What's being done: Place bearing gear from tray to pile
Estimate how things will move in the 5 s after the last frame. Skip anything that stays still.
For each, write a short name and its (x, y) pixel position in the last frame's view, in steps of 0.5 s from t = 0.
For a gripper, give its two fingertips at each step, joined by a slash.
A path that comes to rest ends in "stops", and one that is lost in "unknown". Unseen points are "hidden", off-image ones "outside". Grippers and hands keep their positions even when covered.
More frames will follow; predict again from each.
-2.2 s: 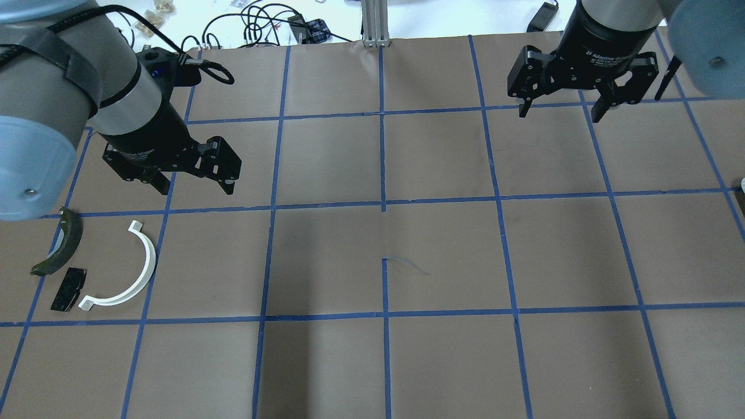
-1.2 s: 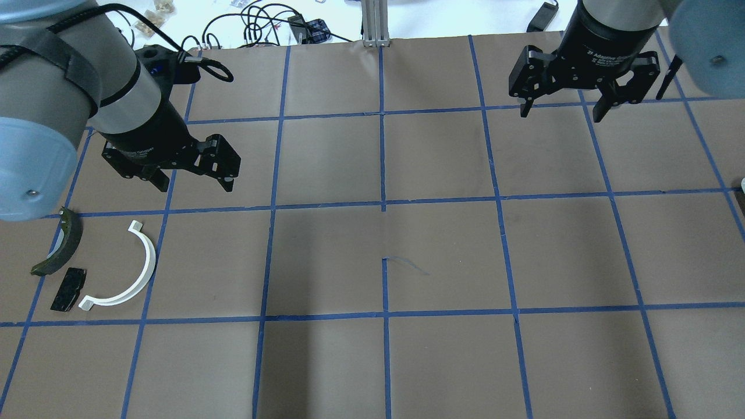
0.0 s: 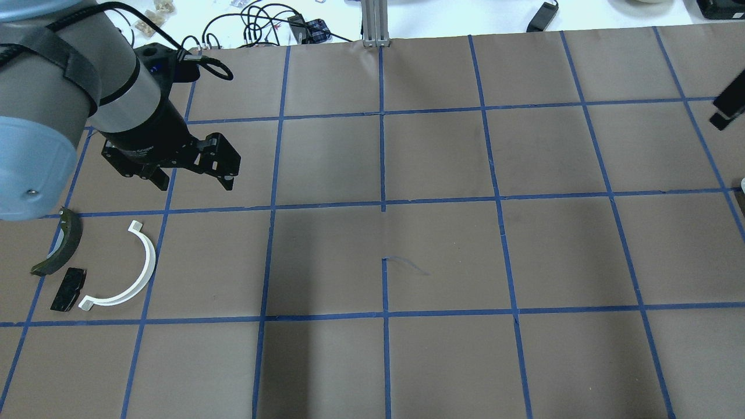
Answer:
robot's right gripper: (723, 119)/outside outside outside outside outside outside outside outside outside outside outside

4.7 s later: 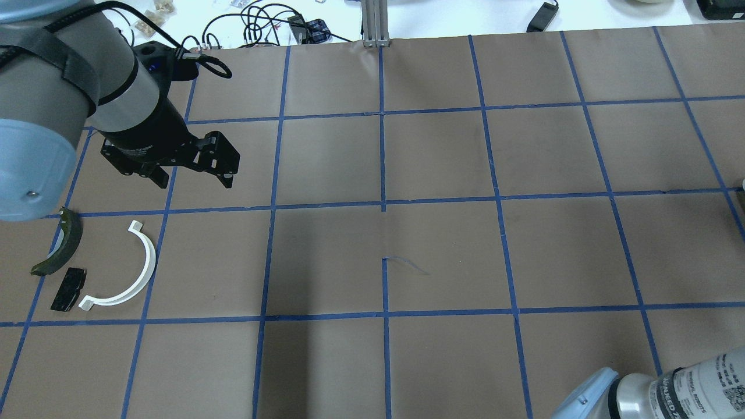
small black bearing gear: hidden hidden (627, 150) (515, 150) (419, 185) (377, 204) stops
robot's left gripper: (170, 183)/(229, 183) (170, 184)/(228, 183) (169, 183)/(228, 183) (166, 181)/(225, 180) (160, 179)/(218, 177) (164, 182)/(221, 180) (174, 170)/(228, 168) (224, 158)/(274, 158) (300, 171)/(344, 172) (337, 190)/(377, 193) (348, 200)/(387, 203)
robot's right gripper: outside outside (667, 151)/(676, 145) (513, 150)/(525, 147) (401, 184)/(413, 184) (371, 209)/(388, 210) (375, 190)/(417, 191) (463, 150)/(508, 145) (568, 137)/(614, 125) (694, 151)/(738, 133) outside

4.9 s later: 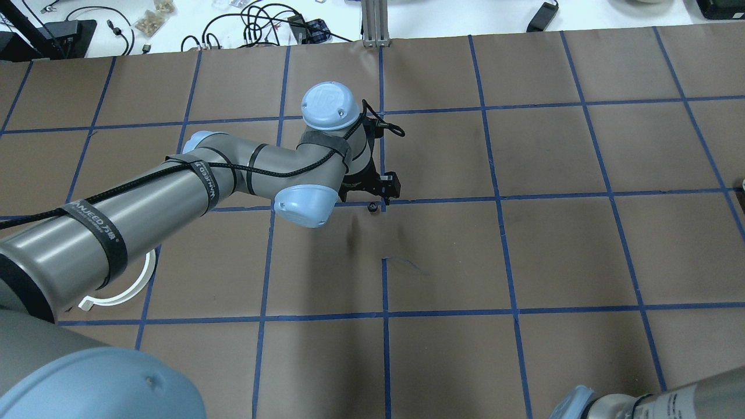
small black bearing gear: (372, 207) (372, 207) (372, 207) (373, 207) (372, 201) (323, 175) (241, 157) (154, 167) (113, 198) (115, 227) (115, 248)
small black bearing gear: hidden hidden hidden hidden hidden hidden hidden (562, 171) (462, 178) (419, 202) (393, 216)
robot's left gripper: (347, 199)/(386, 202) (353, 204)/(387, 206) (356, 205)/(385, 207) (364, 206)/(380, 207) (366, 202)/(376, 203) (337, 179)/(348, 179) (237, 152)/(247, 152) (147, 164)/(157, 165) (104, 197)/(114, 198) (111, 228)/(120, 229) (110, 248)/(119, 249)
robot's right gripper: outside outside outside outside outside outside (694, 168)/(704, 162) (566, 168)/(578, 165) (445, 177)/(456, 176) (396, 212)/(407, 212) (381, 207)/(412, 206)

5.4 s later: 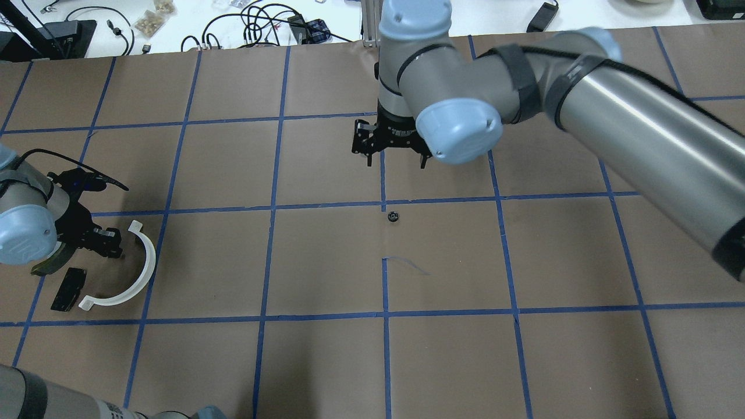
small black bearing gear: (393, 216) (393, 216) (393, 216) (393, 216) (393, 216) (393, 216) (393, 216) (393, 216) (393, 216) (384, 212) (340, 192)
robot's left gripper: (108, 252)/(119, 253) (84, 239)/(120, 242) (79, 193)/(122, 199) (146, 153)/(192, 156) (243, 162)/(287, 164) (320, 179)/(362, 185) (362, 197)/(401, 205) (373, 206)/(411, 214) (381, 211)/(407, 217) (388, 212)/(399, 215) (376, 202)/(387, 203)
robot's right gripper: (374, 168)/(422, 169) (412, 123)/(472, 127) (453, 125)/(517, 123) (467, 116)/(531, 116) (509, 102)/(574, 103) stops

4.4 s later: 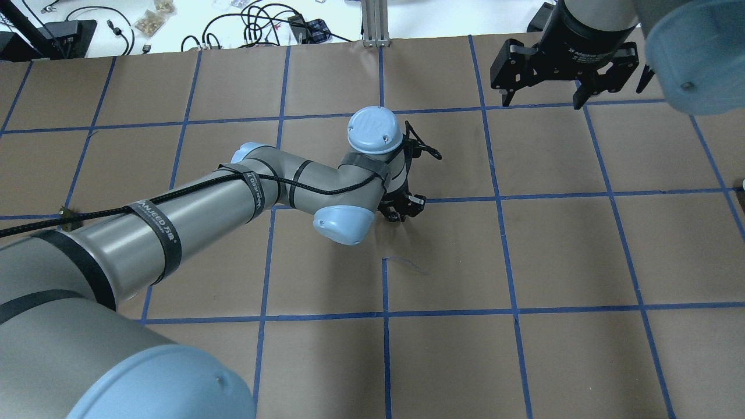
small black bearing gear: (393, 216) (350, 197) (306, 177) (234, 169) (151, 174) (137, 194) (122, 213) (109, 232) (105, 241) (101, 248) (103, 252)
robot's left gripper: (388, 213)/(399, 215) (382, 205)/(393, 207) (328, 179)/(339, 179) (229, 161)/(239, 163) (126, 172)/(136, 175) (82, 195)/(92, 197) (94, 216)/(103, 218) (106, 229)/(115, 230) (105, 234)/(113, 235) (98, 248)/(107, 249) (104, 257)/(114, 259)

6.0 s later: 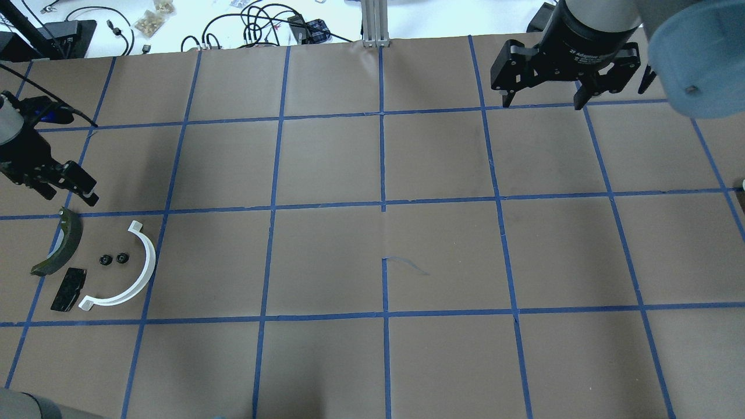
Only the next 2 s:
robot's left gripper: (54, 197)/(94, 202) (100, 168)/(148, 170) (151, 147)/(206, 150) (174, 154)/(232, 158) (179, 160)/(237, 166)

